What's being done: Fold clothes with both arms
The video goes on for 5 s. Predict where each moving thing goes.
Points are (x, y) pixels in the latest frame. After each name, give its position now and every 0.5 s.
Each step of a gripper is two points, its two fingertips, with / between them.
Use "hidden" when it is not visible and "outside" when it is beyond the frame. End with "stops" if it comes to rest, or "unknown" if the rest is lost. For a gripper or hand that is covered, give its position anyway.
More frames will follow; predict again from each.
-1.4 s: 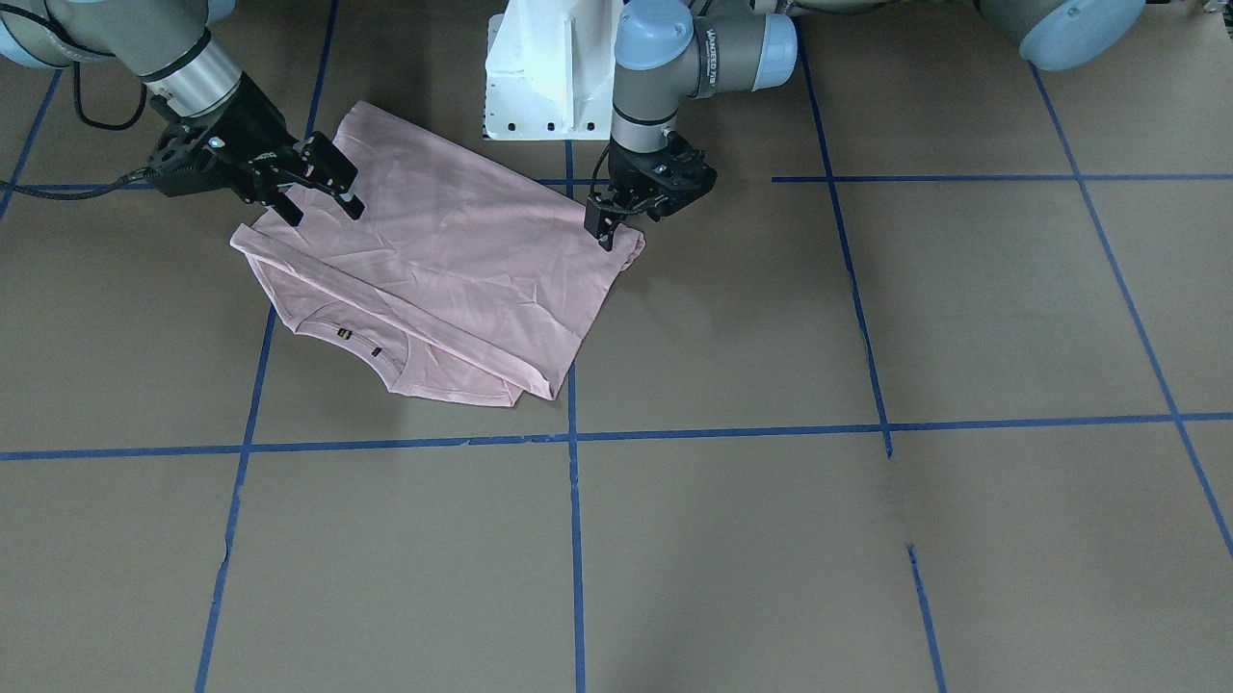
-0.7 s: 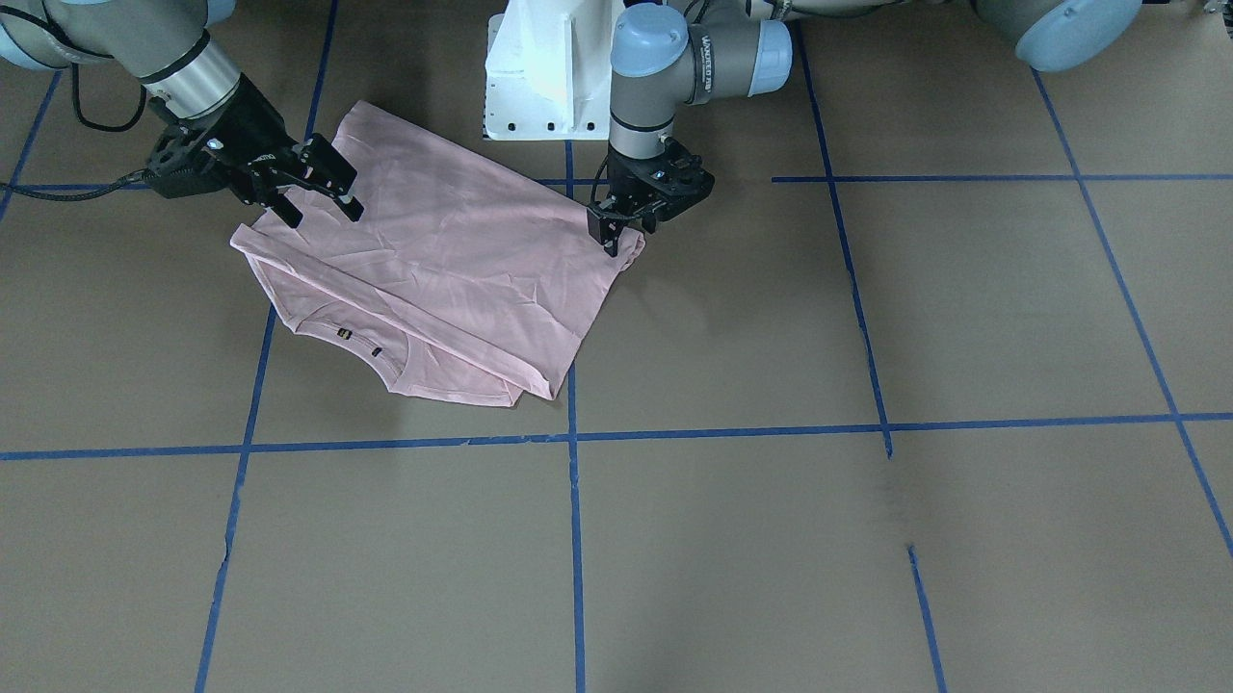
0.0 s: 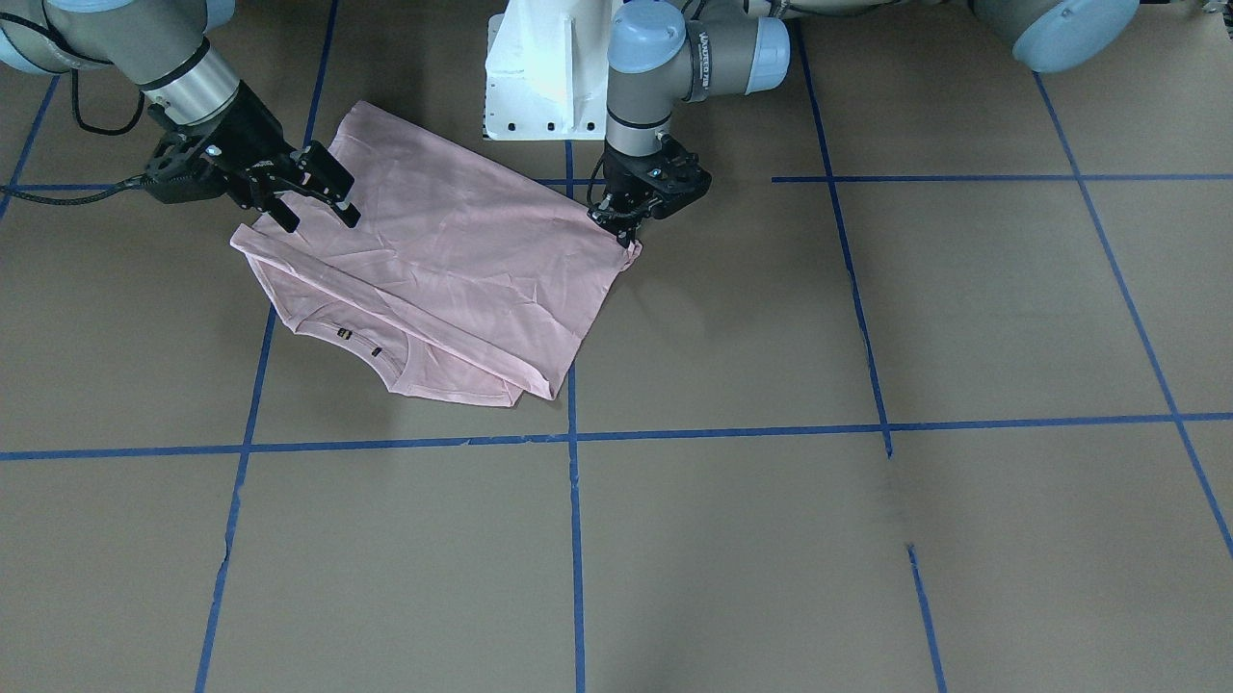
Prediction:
pink T-shirt: (435, 260) (467, 292) (499, 323) (529, 359) (553, 399) (564, 412) stops
robot's left gripper: (625, 248)/(624, 249) (637, 269)/(636, 269) (668, 346)/(667, 346) (690, 466)/(689, 467) (693, 545)/(692, 546) (723, 559)/(686, 576) (727, 484)/(666, 511) (706, 319)/(655, 346) (672, 218)/(631, 250) (670, 206)/(632, 238) (678, 211)/(643, 242)

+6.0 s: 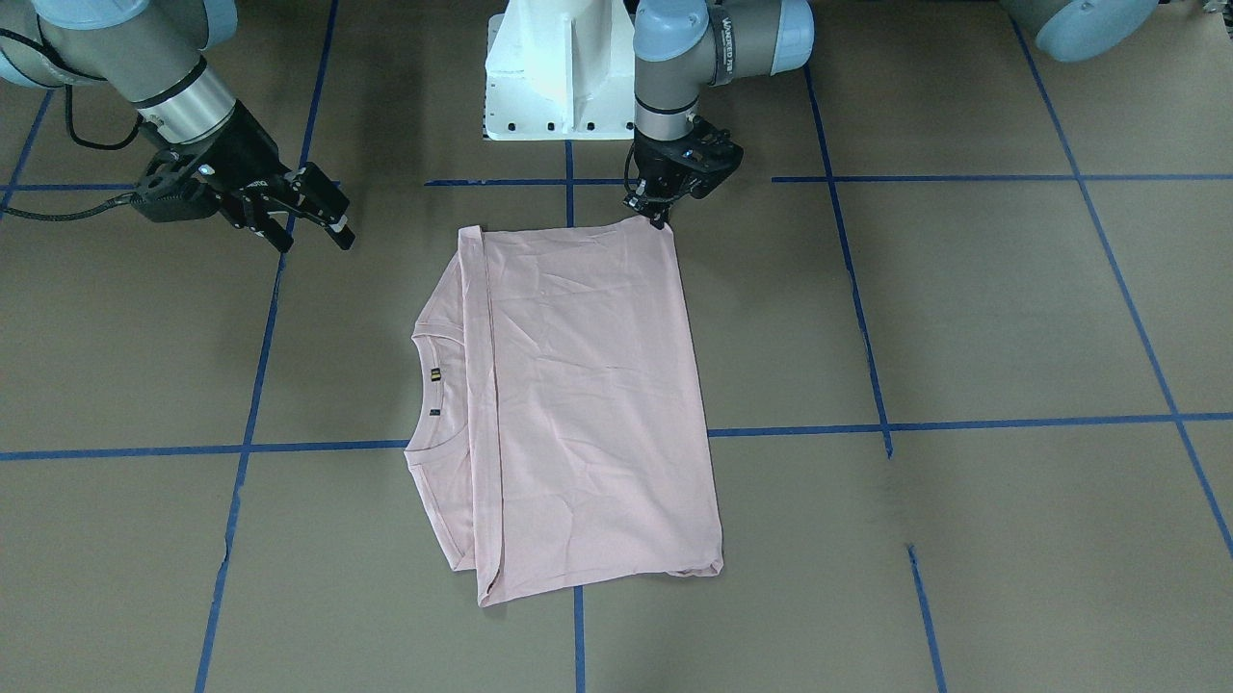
pink T-shirt: (566, 408) (566, 406) (566, 406) (566, 406) (566, 406) (566, 406) (566, 406) (566, 406) (567, 397) (568, 371) (570, 345)
robot's left gripper: (659, 229)/(658, 230) (654, 225)/(653, 226) (652, 222)/(651, 223) (651, 221)/(649, 222) (651, 221)/(649, 222) (651, 222)/(650, 223) (653, 224)/(651, 225) (653, 224)/(651, 225) (652, 225)/(651, 225) (651, 220)/(649, 221) (639, 173)/(638, 174)
robot's right gripper: (350, 246)/(293, 250) (348, 248)/(291, 249) (387, 244)/(334, 233) (466, 238)/(412, 220) (490, 262)/(437, 242) (485, 272)/(433, 250) (484, 271)/(437, 252) (474, 269)/(453, 260) (469, 264)/(467, 263) (474, 259)/(472, 258) (474, 223)/(472, 222)

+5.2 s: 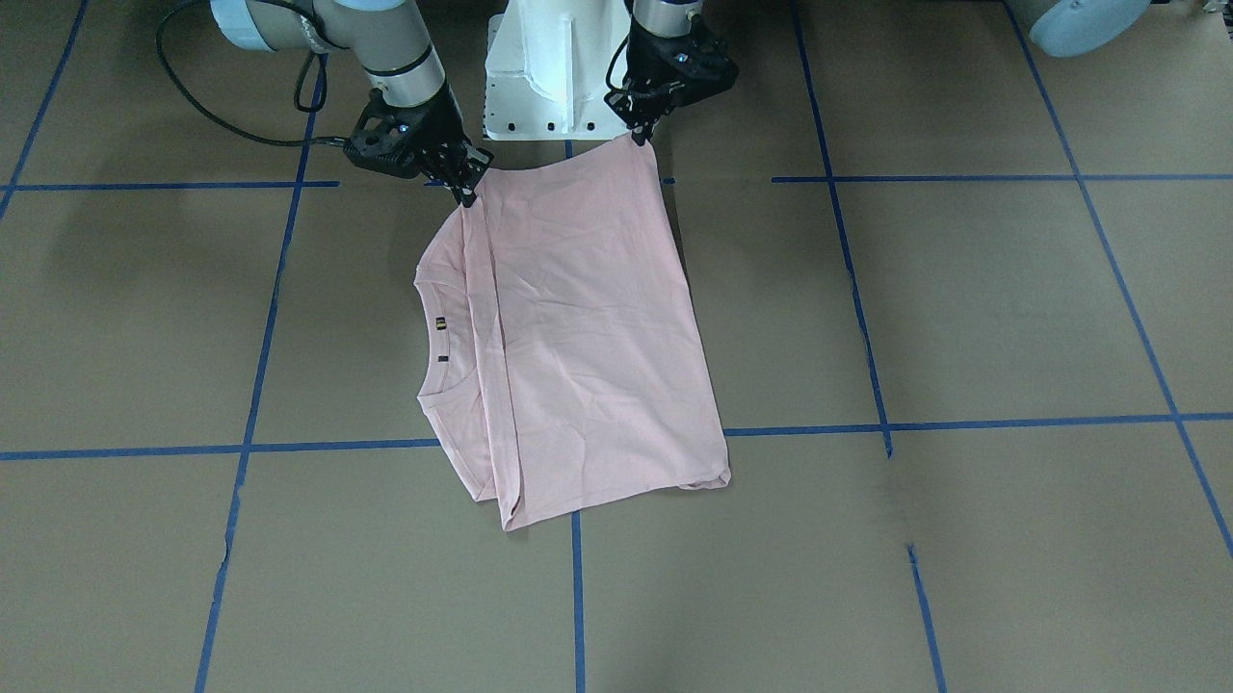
pink T-shirt: (570, 335) (575, 324) (577, 336) (578, 362) (584, 398) (580, 433) (576, 449) stops
robot's left gripper: (640, 145)/(639, 145) (647, 131)/(645, 131) (663, 178)/(662, 178) (667, 226)/(666, 226) (684, 325)/(682, 325) (770, 475)/(755, 483) (798, 481)/(738, 508) (845, 471)/(780, 495) (1064, 409)/(979, 419) outside outside
robot's right gripper: (470, 202)/(468, 201) (480, 184)/(478, 184) (478, 234)/(476, 234) (477, 282)/(475, 281) (489, 384)/(487, 383) (472, 518)/(457, 509) (460, 558)/(400, 524) (309, 576)/(240, 544) outside outside outside

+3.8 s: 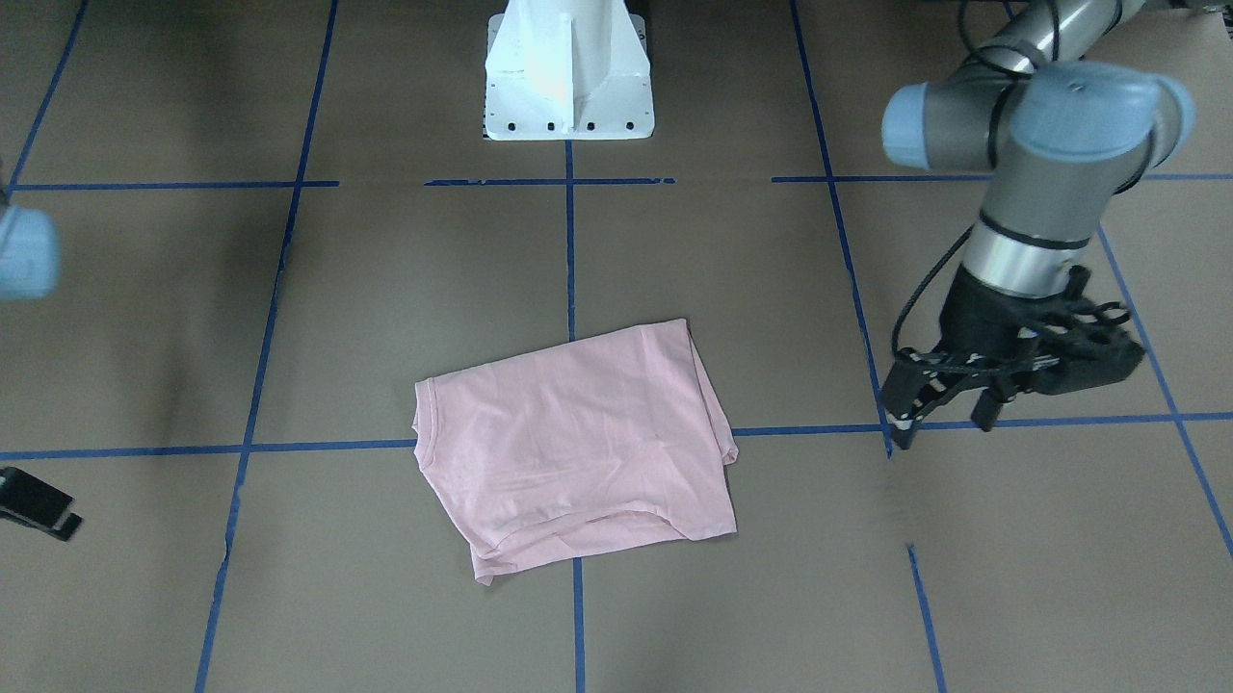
robot's left gripper: (970, 435)/(894, 450) outside/(1149, 366) outside outside outside outside stops
robot's right gripper: (92, 538)/(12, 520) outside outside outside outside outside outside outside outside outside outside

